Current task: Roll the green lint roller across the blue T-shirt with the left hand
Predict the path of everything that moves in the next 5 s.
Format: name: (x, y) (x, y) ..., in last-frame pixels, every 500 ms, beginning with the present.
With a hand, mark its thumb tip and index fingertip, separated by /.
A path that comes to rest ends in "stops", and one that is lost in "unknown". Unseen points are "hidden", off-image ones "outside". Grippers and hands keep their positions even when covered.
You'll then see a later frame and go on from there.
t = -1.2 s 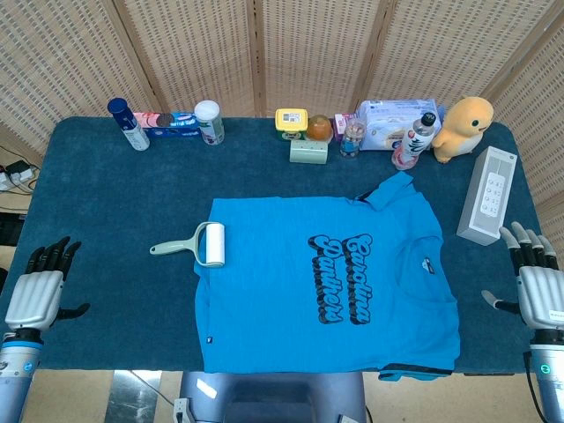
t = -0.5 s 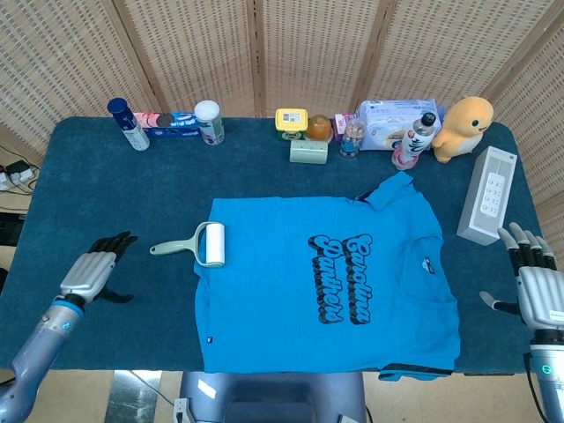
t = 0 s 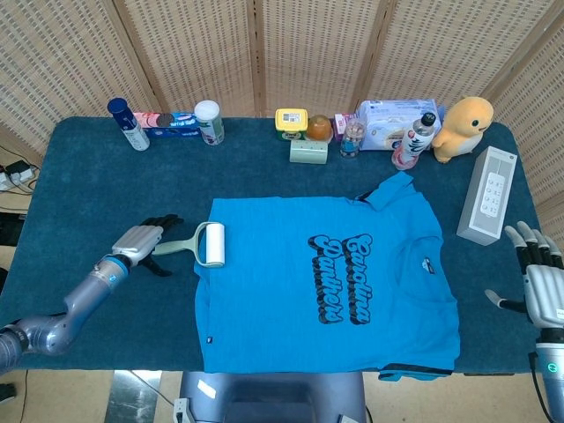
green lint roller: (194, 245) (195, 247) (197, 250) (200, 247) (205, 245) (213, 239) (228, 235) (224, 232) (228, 234) (248, 238) (270, 243)
left robot hand: (172, 273)/(183, 220) (184, 279)/(195, 234) (189, 276)/(195, 240) (192, 260)/(195, 237) (193, 251)/(197, 234) (200, 243)/(205, 227) (214, 239)/(220, 223) (211, 237)/(217, 221) (216, 238)/(221, 222) (236, 242)/(241, 226) (258, 247)/(264, 230)
right robot hand: (486, 291)/(506, 227) (488, 290)/(508, 226) (487, 290)/(508, 226) (488, 290)/(508, 226) (488, 290)/(510, 226) (488, 290)/(511, 226) (490, 290)/(514, 226) (490, 290)/(513, 226) (491, 290)/(514, 226) (492, 289)/(517, 225) (494, 288)/(521, 225)

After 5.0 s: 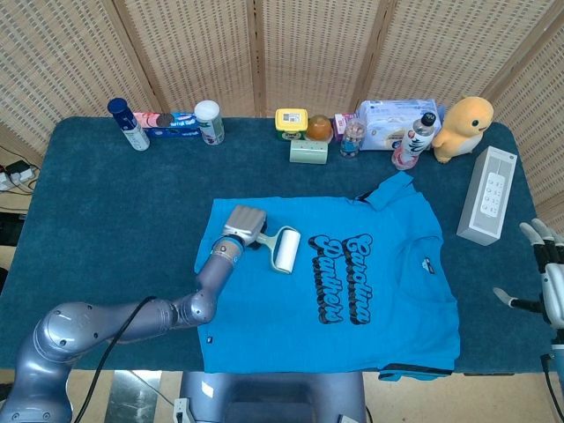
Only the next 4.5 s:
green lint roller: (270, 243) (291, 250) (309, 257) (313, 260) (291, 253) (262, 241) (249, 239) (229, 238) (209, 235) (184, 237)
left robot hand: (258, 247)/(264, 230) (279, 253)/(285, 237) (297, 261)/(303, 244) (300, 263)/(307, 247) (278, 257)/(283, 240) (249, 246)/(254, 229) (235, 244)/(241, 226) (216, 243)/(221, 225) (195, 240)/(198, 223) (172, 251)/(184, 210)

